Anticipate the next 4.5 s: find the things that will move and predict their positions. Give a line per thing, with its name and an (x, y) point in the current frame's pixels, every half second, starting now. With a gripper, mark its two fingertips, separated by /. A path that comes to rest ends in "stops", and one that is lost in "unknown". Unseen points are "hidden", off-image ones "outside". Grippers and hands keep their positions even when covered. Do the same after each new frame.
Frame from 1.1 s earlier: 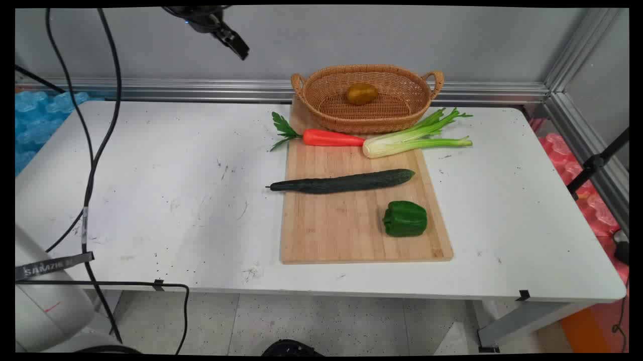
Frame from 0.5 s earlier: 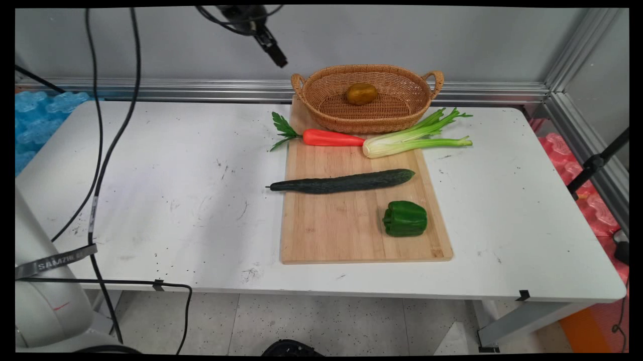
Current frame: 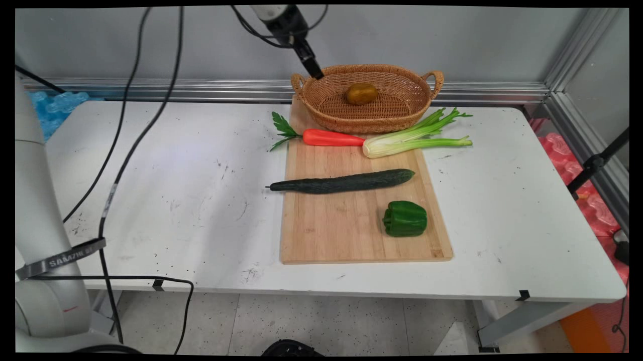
brown potato: (362, 94) (362, 94) (362, 94) (360, 93) (358, 92) (351, 78) (345, 78) (339, 108) (333, 143) (328, 178)
black robot gripper: (320, 78)/(320, 69) (342, 90)/(340, 80) (355, 98)/(352, 87) (358, 99)/(356, 89) (360, 99)/(358, 90) (354, 88)/(352, 78) (348, 89)/(346, 79) (342, 120)/(340, 109) (335, 156)/(334, 144) (329, 191)/(328, 178)

